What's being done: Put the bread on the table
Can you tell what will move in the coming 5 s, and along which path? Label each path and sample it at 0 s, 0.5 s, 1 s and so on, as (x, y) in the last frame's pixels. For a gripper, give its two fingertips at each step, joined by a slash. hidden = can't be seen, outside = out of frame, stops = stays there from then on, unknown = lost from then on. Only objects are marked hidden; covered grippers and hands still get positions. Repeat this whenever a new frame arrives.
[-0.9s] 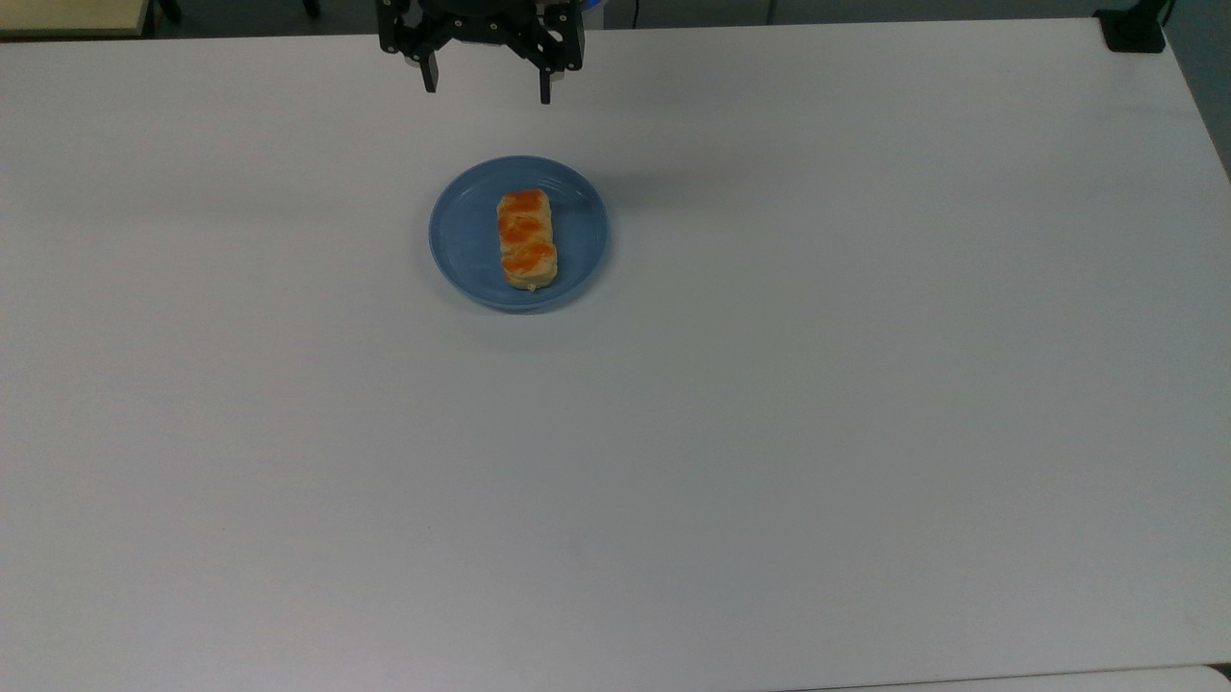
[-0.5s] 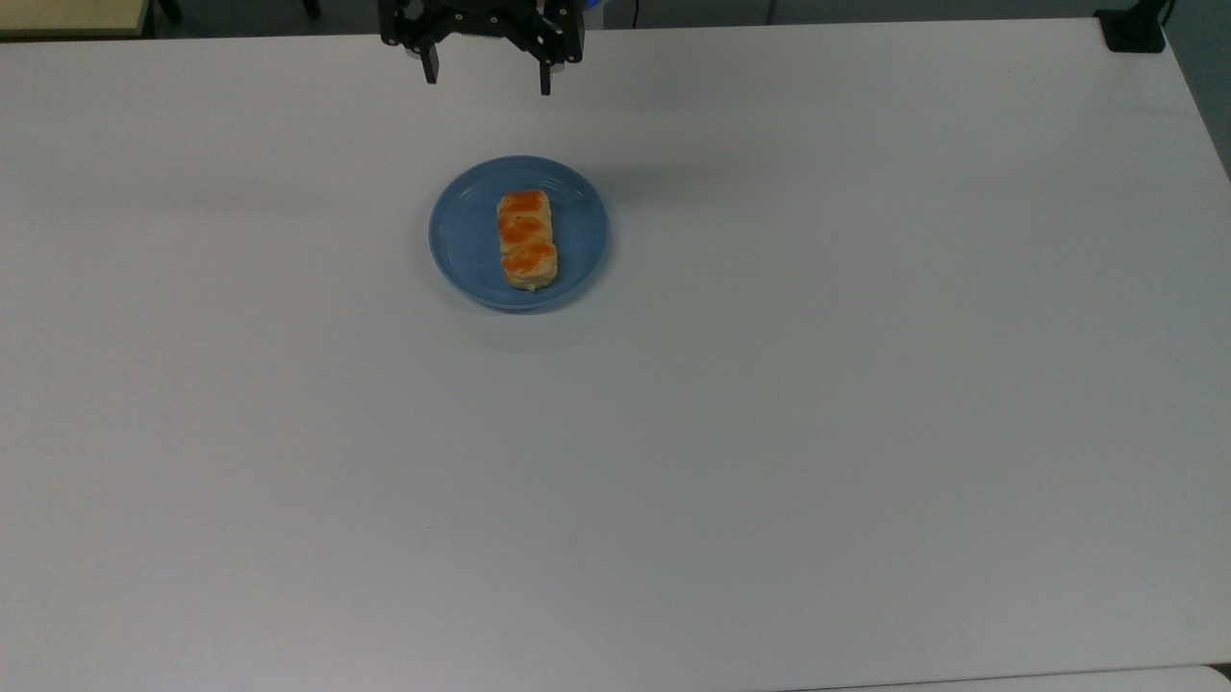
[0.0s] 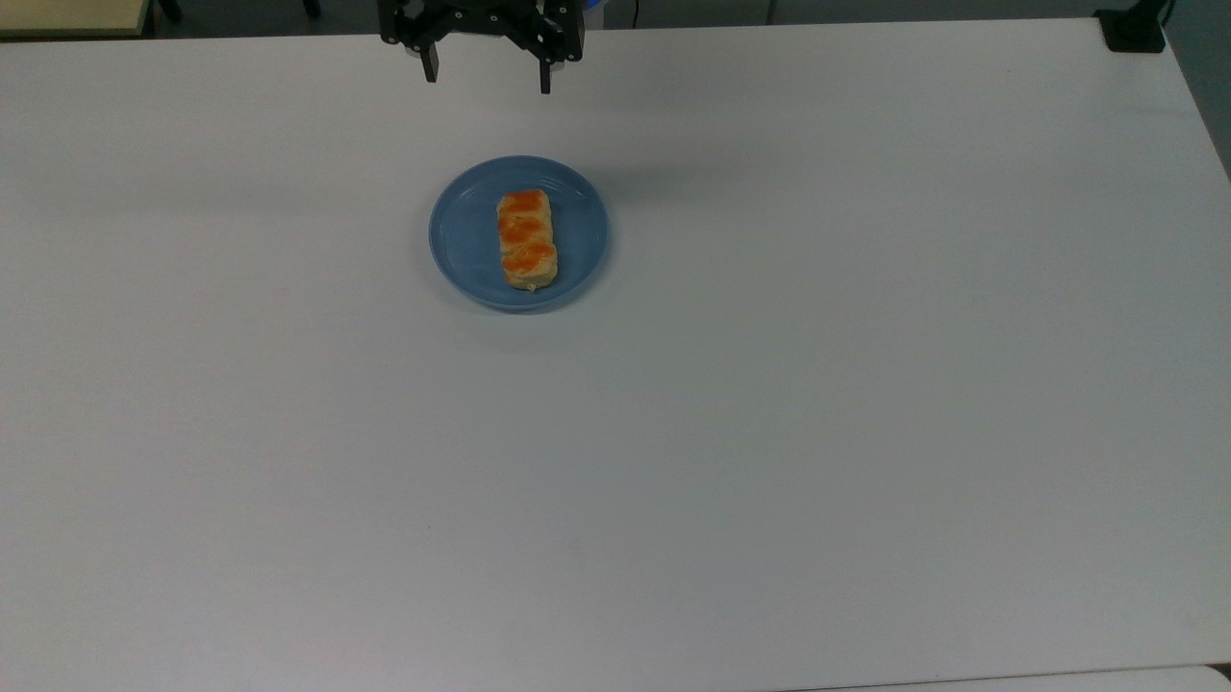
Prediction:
golden bread loaf: (527, 238) (527, 238) (527, 238) (527, 238) (527, 238) (527, 201) (669, 146) (723, 184) (707, 217) (696, 221) (696, 221)
black robot gripper: (431, 81)/(544, 92) (416, 86)/(529, 90) (399, 145)/(501, 143) (444, 207)/(537, 199) (491, 244)/(556, 240) (502, 205)/(551, 201) (644, 152)/(691, 145) (701, 165)/(768, 158) (694, 180)/(779, 177) (665, 147)/(763, 150) (591, 63)/(704, 73)

